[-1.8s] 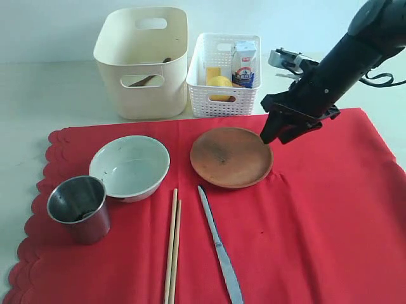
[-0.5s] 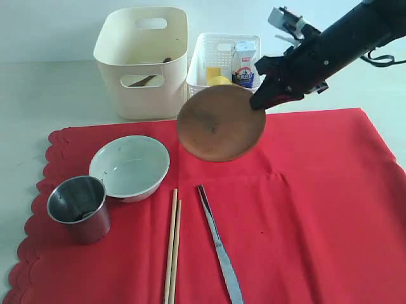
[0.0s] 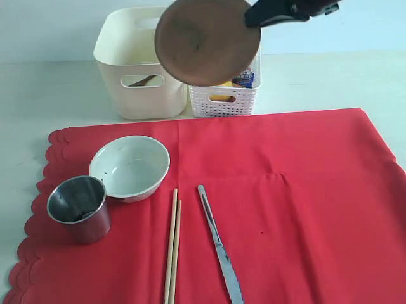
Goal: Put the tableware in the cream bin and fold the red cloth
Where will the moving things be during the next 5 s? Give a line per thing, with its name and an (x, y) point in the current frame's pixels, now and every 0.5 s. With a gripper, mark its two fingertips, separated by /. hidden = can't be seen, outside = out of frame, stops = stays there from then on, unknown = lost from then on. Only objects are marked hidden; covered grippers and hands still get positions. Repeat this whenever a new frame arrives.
brown round plate: (207, 40) (186, 18) (168, 11) (157, 43) (147, 74) (143, 85) stops
right black gripper: (247, 21)/(251, 25) outside outside outside (171, 18)/(179, 26) (178, 11)/(184, 19) (209, 24)/(219, 42) (242, 68)/(259, 95) (230, 156)/(258, 164) (199, 223)/(240, 213) (187, 249)/(226, 239)

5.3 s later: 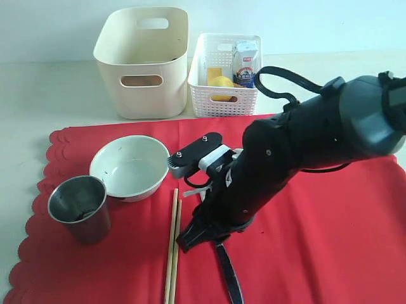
steel table knife: (220, 247) (226, 243) (238, 227) (224, 157) (166, 47) (115, 14) (128, 29) (142, 62) hidden hidden hidden
right black gripper: (183, 248)/(222, 239) (178, 243)/(216, 234) (188, 231)/(226, 219) (173, 162)/(213, 149) (112, 52)/(157, 40) (67, 37)/(106, 10) (94, 51)/(126, 30) (109, 60)/(149, 44) (137, 25)/(177, 18) outside outside

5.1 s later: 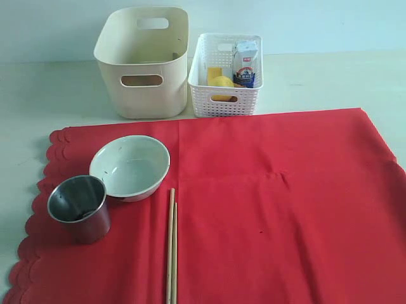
right black gripper: outside (270, 21)/(293, 23) (341, 47)/(397, 71) outside outside outside outside outside outside outside outside

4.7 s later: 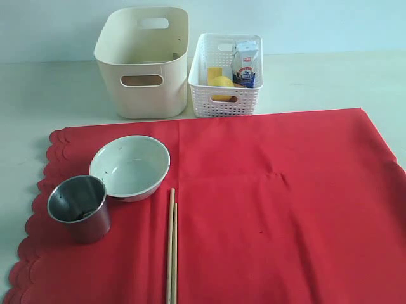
steel cup: (79, 210) (79, 210) (79, 210) (79, 210) (79, 210) (79, 210) (79, 210) (79, 210) (77, 207) (67, 193) (72, 56)
left black gripper: outside outside outside outside outside outside outside (63, 189)/(33, 201) (81, 197)/(56, 207) (67, 180)/(53, 191) (62, 49)/(49, 60)

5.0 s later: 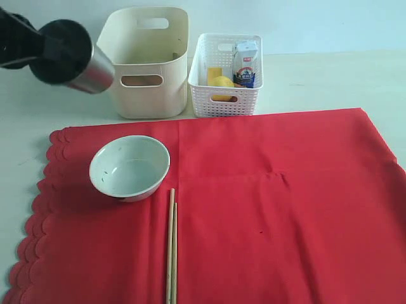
steel cup: (72, 56) (110, 22) (138, 45) (160, 61) stops
white ceramic bowl: (129, 168) (129, 168) (129, 168) (129, 168) (129, 168) (129, 168) (129, 168) (130, 169) (131, 169) (129, 131) (120, 33)
left black gripper: (62, 49)/(49, 60) (114, 18)/(101, 28) (141, 42)/(130, 49) (163, 52)/(143, 56) (134, 39)/(115, 35) (109, 67)/(77, 62) (92, 123)/(58, 117) (103, 135)/(76, 138) (117, 143)/(97, 157) (125, 148)/(109, 168) outside

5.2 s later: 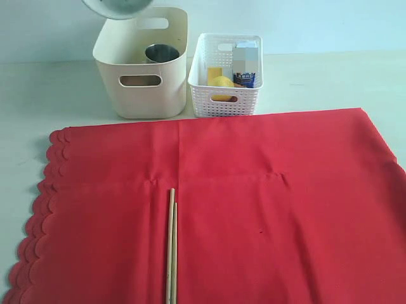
white ceramic bowl: (117, 0) (142, 17) (153, 32) (158, 35) stops
left black gripper: outside (137, 19)/(124, 22) (145, 40)/(133, 44) (135, 10)/(118, 15) (127, 41)/(100, 40) (113, 73)/(83, 73) (131, 115)/(98, 117) (205, 174)/(176, 189) (214, 230)/(173, 235) (220, 241)/(184, 246) (226, 254)/(183, 255)

